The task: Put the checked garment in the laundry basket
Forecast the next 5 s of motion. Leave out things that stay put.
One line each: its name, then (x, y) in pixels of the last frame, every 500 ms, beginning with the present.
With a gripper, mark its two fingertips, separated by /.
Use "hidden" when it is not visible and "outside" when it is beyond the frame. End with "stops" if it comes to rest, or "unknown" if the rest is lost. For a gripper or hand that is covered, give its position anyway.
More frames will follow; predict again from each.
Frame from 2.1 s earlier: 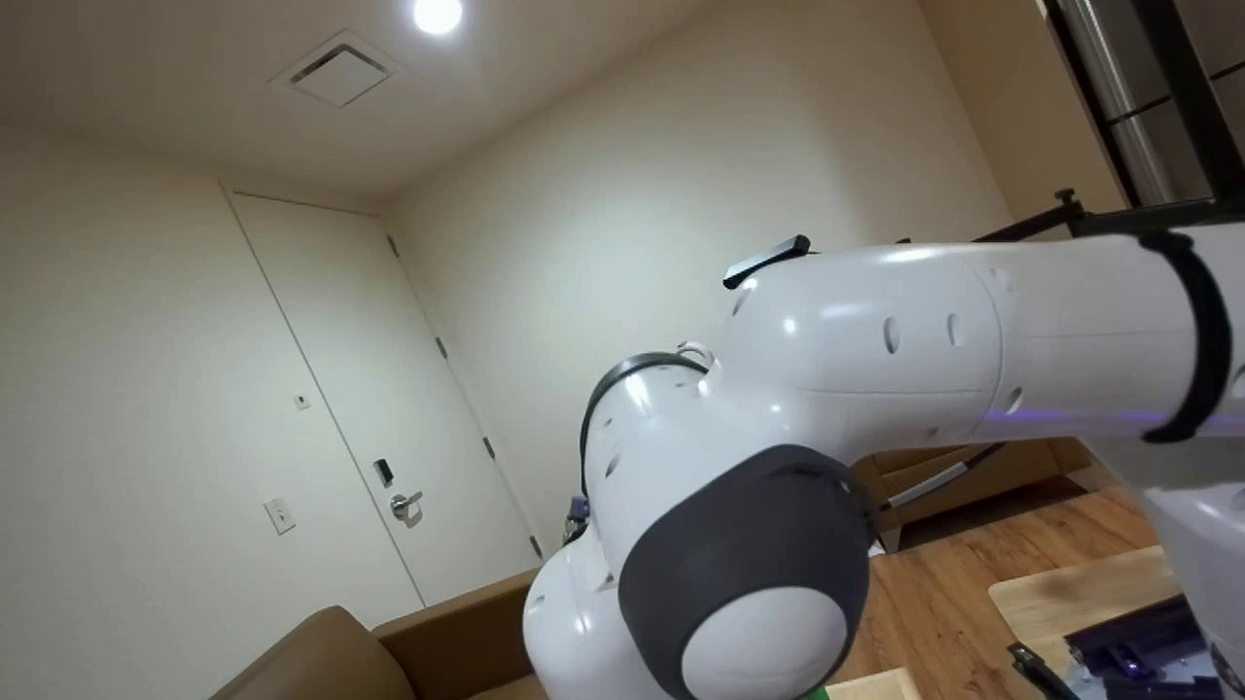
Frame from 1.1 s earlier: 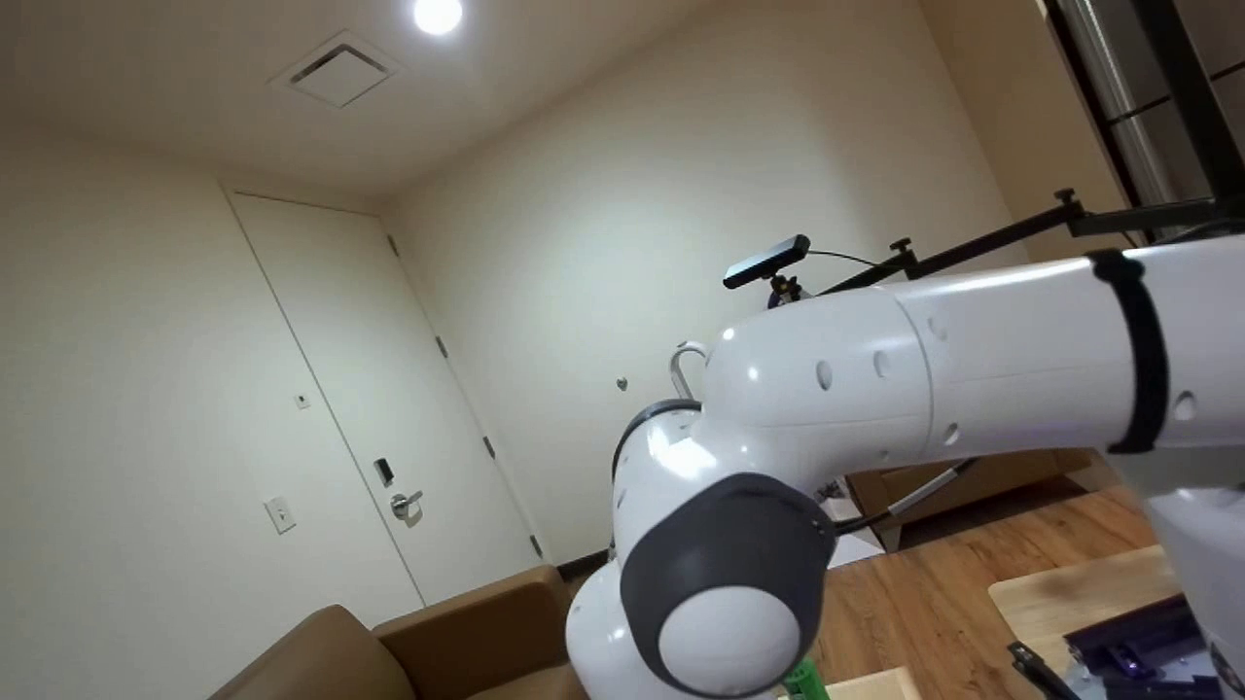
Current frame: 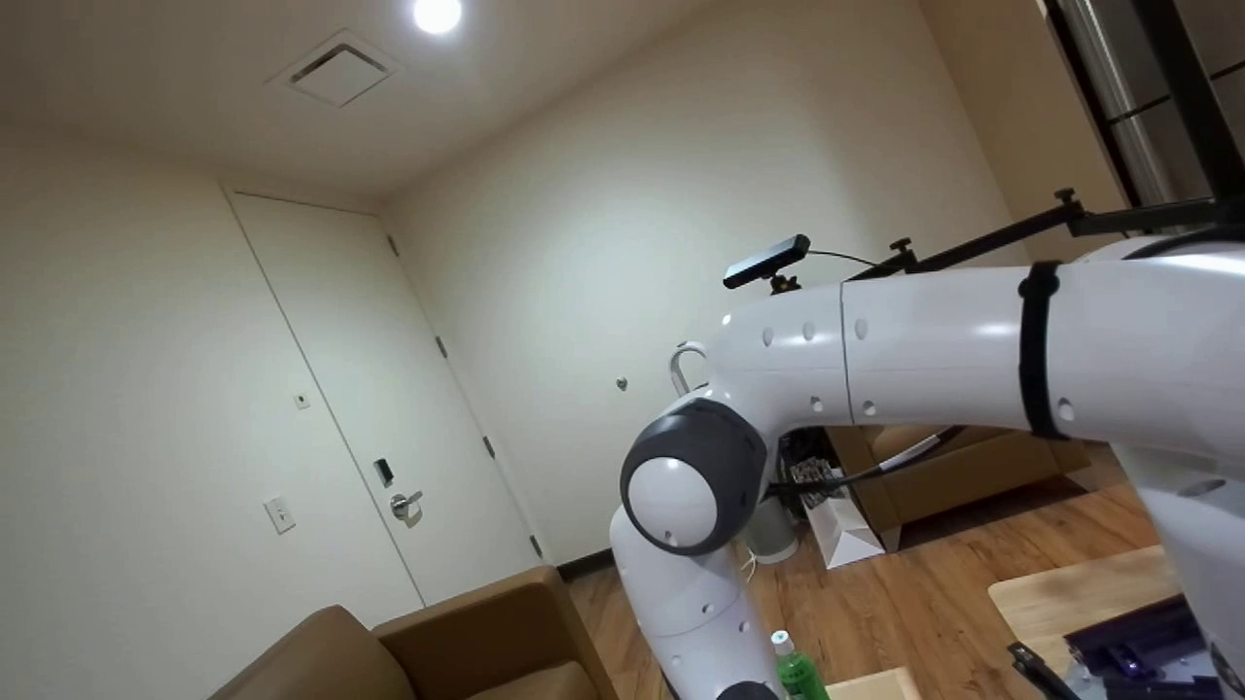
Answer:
gripper: outside outside outside outside outside outside outside outside outside outside (471, 674)/(470, 691)

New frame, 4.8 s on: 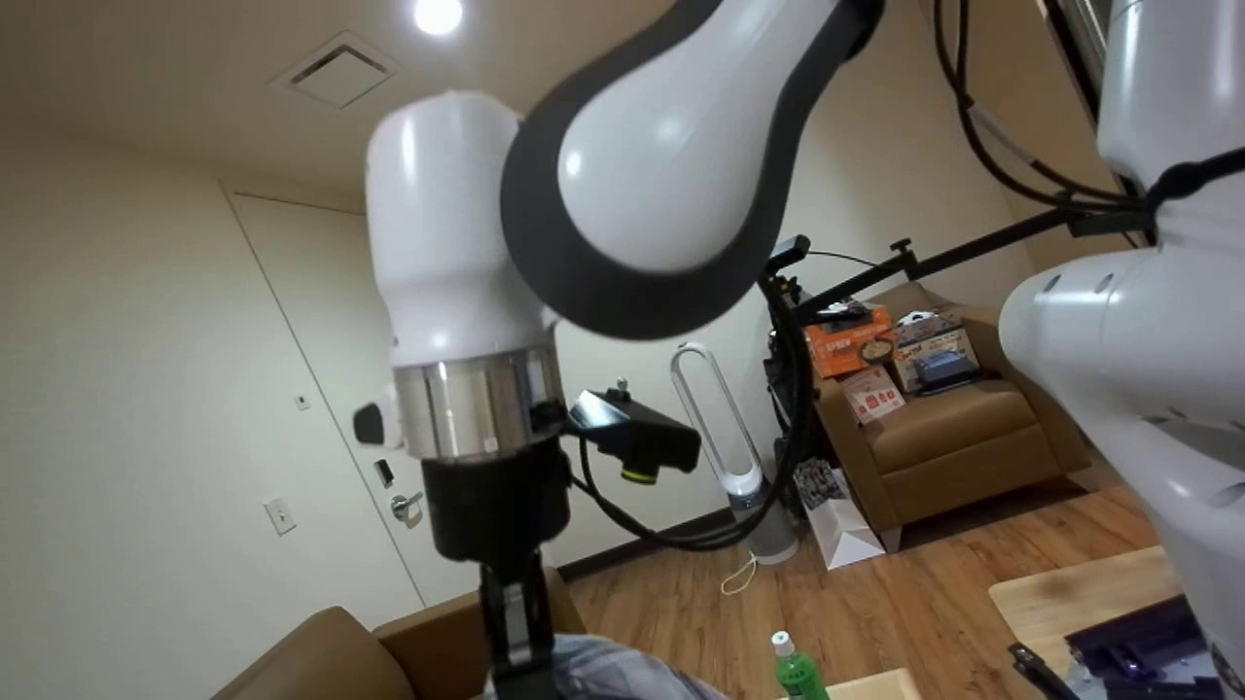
checked garment: (603, 675) (522, 634) (451, 599) hidden hidden hidden hidden hidden hidden hidden hidden
gripper: outside (365, 584)/(361, 603) (265, 662)/(261, 693) outside outside outside outside outside outside outside outside

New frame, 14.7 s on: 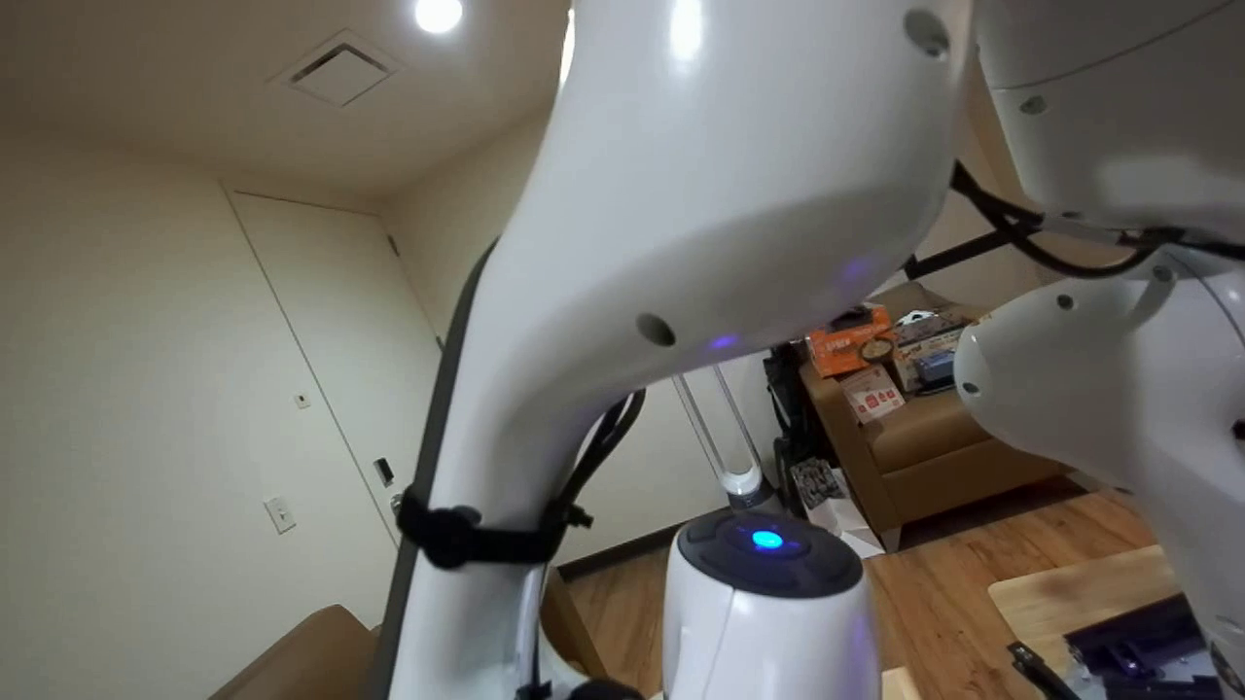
gripper: outside outside outside outside (733, 695)/outside (726, 685)/outside (786, 659)/outside (791, 661)/outside outside outside outside

